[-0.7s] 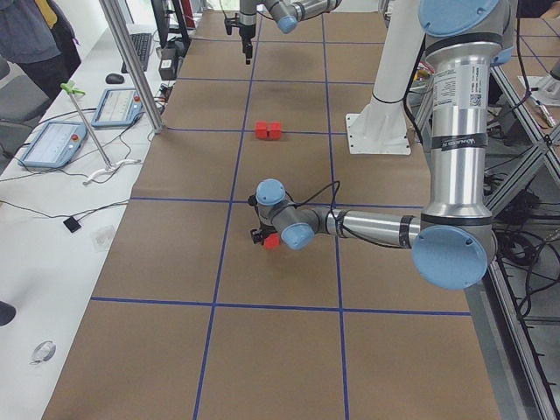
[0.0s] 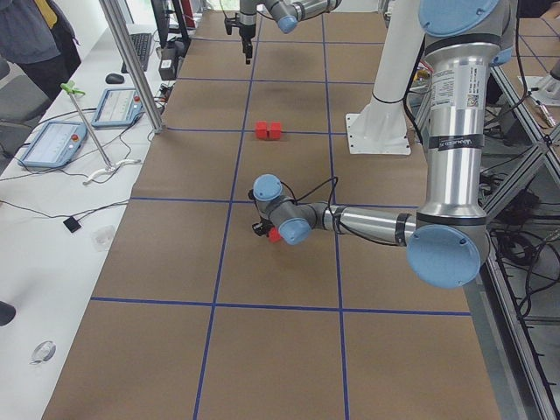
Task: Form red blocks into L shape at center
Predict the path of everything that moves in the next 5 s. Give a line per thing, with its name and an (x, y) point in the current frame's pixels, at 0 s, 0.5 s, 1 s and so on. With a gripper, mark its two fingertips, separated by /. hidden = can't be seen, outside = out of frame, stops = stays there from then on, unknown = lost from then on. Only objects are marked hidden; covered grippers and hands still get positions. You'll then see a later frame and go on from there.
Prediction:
red block: (275, 234) (265, 203) (255, 171) (253, 155) (254, 147) (256, 144) (258, 141) (259, 138) stops
robot's left gripper: (268, 234)/(281, 229) (256, 199)/(269, 193) (247, 169)/(259, 165) (247, 156)/(259, 154) (246, 143)/(258, 142) (249, 142)/(261, 142) (252, 142)/(263, 142) (255, 137)/(266, 138) stops
robot's right gripper: (248, 65)/(246, 54) (248, 63)/(245, 52) (247, 52)/(244, 42) (249, 44)/(246, 34) stops

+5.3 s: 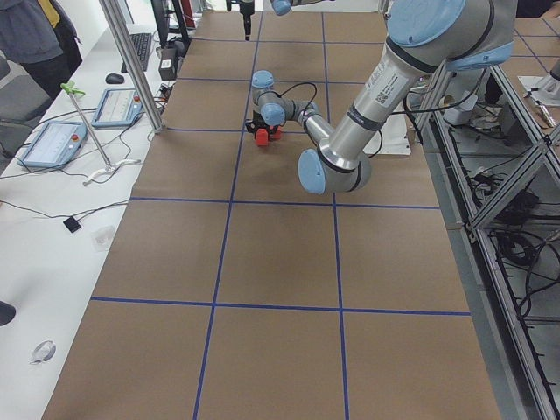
robot's left gripper: (256, 138)/(268, 139) (256, 137)/(268, 137) (255, 135)/(268, 136) (252, 134)/(270, 135) (245, 131)/(263, 133) (243, 124)/(262, 124) (231, 117)/(251, 116) (201, 137)/(223, 131) (180, 171)/(203, 158) (172, 221)/(192, 200) (179, 266)/(197, 240)
robot's right gripper: (248, 41)/(247, 31) (248, 41)/(247, 31) (248, 41)/(247, 31) (248, 41)/(247, 31) (248, 41)/(247, 31) (248, 41)/(247, 31) (249, 40)/(247, 30) (249, 38)/(248, 29) (252, 27)/(251, 18) (260, 9)/(260, 2) (268, 4)/outside

